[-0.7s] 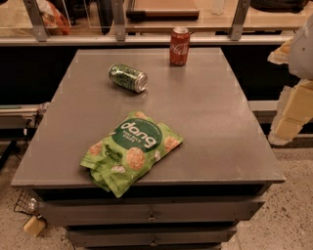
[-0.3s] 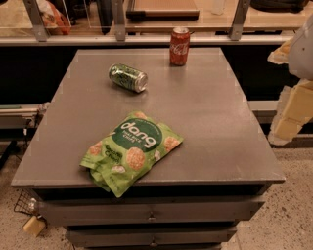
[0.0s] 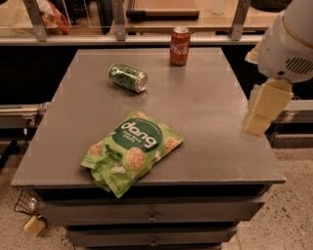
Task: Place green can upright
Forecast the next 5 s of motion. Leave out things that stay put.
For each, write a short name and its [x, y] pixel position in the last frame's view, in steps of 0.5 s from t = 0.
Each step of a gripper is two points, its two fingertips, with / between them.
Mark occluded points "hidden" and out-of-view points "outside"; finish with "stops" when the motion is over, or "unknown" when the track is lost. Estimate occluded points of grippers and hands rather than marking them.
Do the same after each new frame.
green soda can: [128, 78] [128, 78] [128, 78] [128, 78] [128, 78] [128, 78] [128, 78] [128, 78] [129, 78] [133, 74] [143, 65]
robot gripper: [249, 137]/[247, 59] [182, 124]/[189, 54] [154, 116]/[165, 51] [145, 111]/[159, 49] [131, 100]/[152, 47] [115, 89]/[145, 46] [102, 83]/[143, 48] [101, 84]/[143, 54] [108, 86]/[140, 62] [117, 82]/[139, 64] [127, 71]/[146, 54]

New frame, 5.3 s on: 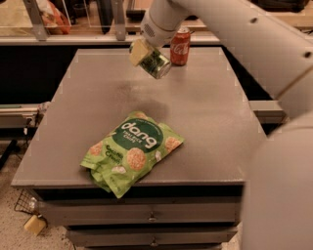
green soda can: [151, 60] [162, 57] [163, 64] [175, 71] [190, 72] [197, 75] [196, 81] [199, 88] [202, 93] stops
robot gripper: [133, 63]/[151, 48] [144, 61]/[158, 47] [145, 66]/[158, 52] [160, 70]/[172, 55] [176, 70]/[187, 56] [183, 73]/[194, 59] [182, 80]/[193, 65] [186, 87]/[198, 72] [192, 93]/[203, 78] [200, 98]/[213, 75] [230, 111]/[242, 62]

